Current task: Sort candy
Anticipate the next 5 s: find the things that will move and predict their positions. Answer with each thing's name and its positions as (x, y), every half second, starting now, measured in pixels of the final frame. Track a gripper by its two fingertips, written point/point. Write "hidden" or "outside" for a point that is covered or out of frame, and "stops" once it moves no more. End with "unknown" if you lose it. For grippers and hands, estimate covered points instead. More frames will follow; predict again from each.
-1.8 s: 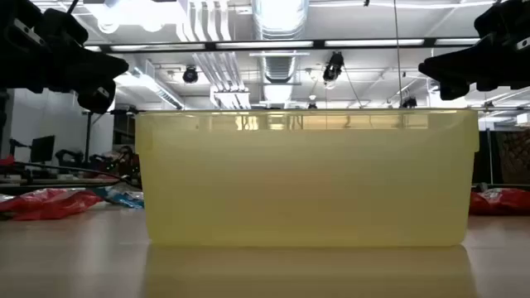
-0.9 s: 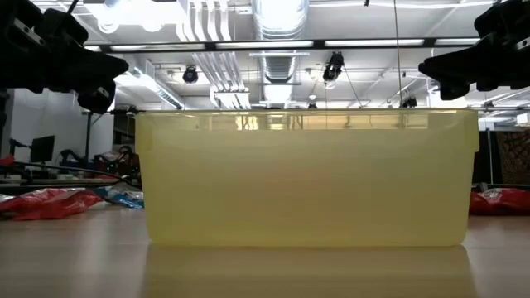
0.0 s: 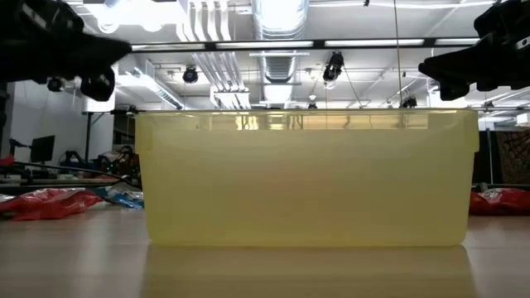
red candy packet: hidden hidden hidden hidden hidden hidden hidden hidden hidden (335, 126) (296, 118)
robot's left gripper: (128, 45)/(127, 45) (130, 26)/(130, 25) (140, 43)/(140, 42) (147, 39)/(146, 39) (152, 40)/(152, 40) (152, 32)/(152, 31) (152, 30)/(151, 29) (151, 28)/(151, 27) (154, 29)/(154, 28) (161, 40)/(161, 39) (167, 48)/(166, 47)
robot's right gripper: (423, 76)/(419, 78) (421, 55)/(417, 61) (409, 68)/(407, 73) (401, 115)/(402, 117) (395, 113)/(395, 117) (395, 122)/(392, 121) (409, 168)/(401, 163) (408, 191)/(403, 186) (397, 189)/(397, 189) (338, 114)/(338, 114) (306, 129)/(306, 129)

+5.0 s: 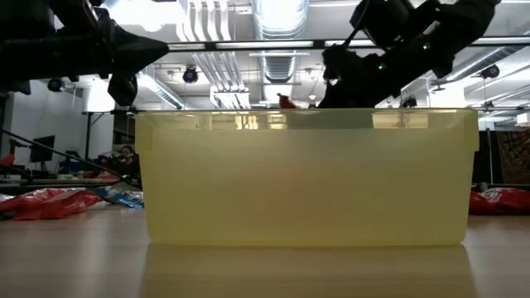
blue and white snack bar: (113, 194) (113, 194) (113, 194) (113, 194) (113, 194) (113, 194) (113, 194) (113, 194) (114, 195) (129, 174) (164, 123)
robot's left gripper: (167, 48)/(166, 47) (168, 46)/(168, 45) (172, 54)/(172, 53) (173, 58)/(173, 58) (174, 61)/(174, 60) (173, 75)/(173, 75) (140, 142)/(140, 142) (123, 167)/(123, 165) (119, 189)/(121, 189) (120, 188)/(120, 188) (189, 75)/(189, 75)
robot's right gripper: (306, 129)/(306, 129) (288, 147)/(288, 147) (285, 140)/(291, 145) (289, 96)/(292, 107) (301, 76)/(301, 89) (321, 102)/(320, 113) (319, 106)/(318, 115) (319, 107)/(319, 115) (320, 108)/(319, 116) (321, 109)/(320, 117) (340, 52)/(336, 67)

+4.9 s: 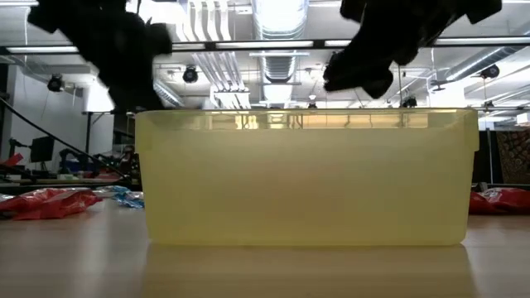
robot's left gripper: (172, 112)/(172, 112) (235, 42)/(235, 42) (266, 103)/(266, 99) (250, 100)/(247, 93) (207, 14)/(199, 3) (185, 20)/(182, 10) (183, 26)/(182, 18) (184, 31)/(183, 24) (187, 40)/(186, 35) stops
robot's right gripper: (333, 71)/(330, 83) (378, 14)/(370, 38) (437, 22)/(429, 52) (438, 67)/(436, 89) (402, 144)/(409, 147) (392, 153)/(398, 154) (450, 159)/(453, 160) (458, 174)/(454, 171) (457, 199)/(452, 195) (433, 178)/(433, 178) (333, 103)/(333, 103)

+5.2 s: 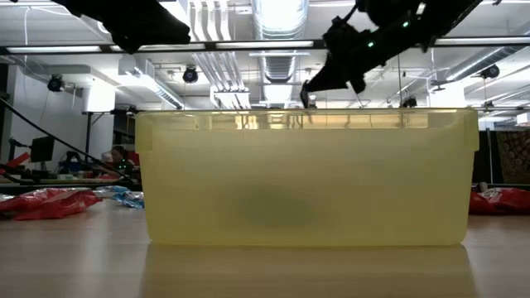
blue and white snack bar: (134, 199) (134, 199) (134, 199) (134, 199) (134, 199) (134, 199) (134, 199) (136, 199) (152, 172) (186, 102) hidden
robot's left gripper: (188, 38)/(187, 32) (186, 42)/(186, 36) (185, 48)/(185, 42) (173, 71)/(175, 64) (147, 107)/(149, 99) (144, 140)/(147, 131) (142, 170)/(147, 169) (138, 196)/(145, 199) (140, 193)/(140, 193) (170, 105)/(170, 105) (230, 76)/(230, 76)
robot's right gripper: (308, 87)/(308, 88) (301, 131)/(301, 131) (289, 143)/(291, 143) (291, 122)/(297, 125) (306, 83)/(308, 88) (316, 90)/(317, 95) (318, 90)/(320, 93) (318, 89)/(321, 92) (319, 88)/(321, 92) (319, 87)/(321, 91) (329, 66)/(329, 72)

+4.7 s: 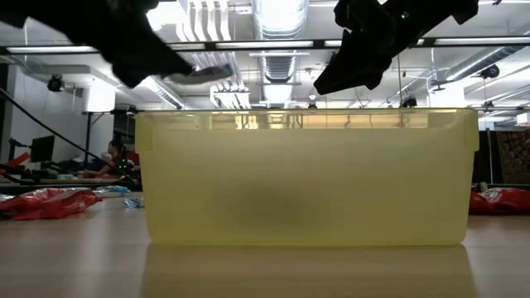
red candy packet: (505, 200) (505, 200) (505, 200) (505, 200) (505, 200) (505, 200) (505, 200) (504, 201) (504, 202) (443, 169) (342, 114)
robot's left gripper: (191, 69)/(191, 69) (255, 95)/(255, 95) (264, 122)/(264, 122) (240, 90)/(238, 88) (203, 6)/(203, 5) (190, 39)/(190, 38) (175, 43)/(175, 43) (173, 43)/(173, 43) (174, 44)/(173, 44) (174, 43)/(174, 43) (193, 12)/(192, 12)
robot's right gripper: (320, 85)/(322, 89) (335, 49)/(334, 57) (359, 53)/(360, 68) (424, 122)/(430, 127) (449, 130)/(451, 135) (465, 141)/(475, 146) (503, 185)/(521, 185) (480, 179)/(501, 180) (483, 197)/(490, 197) (472, 168)/(473, 168) (338, 99)/(338, 100)

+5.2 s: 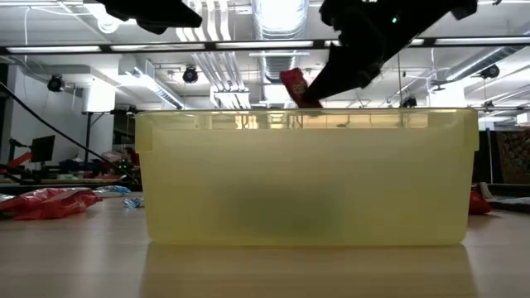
white and blue lettered snack bar: (93, 194) (93, 194) (93, 194) (93, 194) (93, 194) (95, 194) (112, 185) (153, 127) (195, 58) (224, 48) (244, 34)
robot's left gripper: (198, 21)/(197, 21) (180, 55)/(180, 55) (120, 124)/(120, 124) (96, 165)/(96, 165) (95, 178)/(104, 181) (88, 192)/(97, 195) (105, 191)/(105, 191) (170, 121)/(170, 121) (193, 56)/(193, 56) (232, 47)/(232, 47) (242, 33)/(242, 33)
robot's right gripper: (308, 99)/(308, 99) (303, 124)/(304, 123) (299, 119)/(302, 118) (297, 117)/(300, 118) (296, 116)/(300, 117) (296, 115)/(300, 117) (296, 116)/(299, 118) (292, 111)/(295, 113) (263, 49)/(263, 57) (263, 11)/(258, 28) (262, 16)/(258, 25)

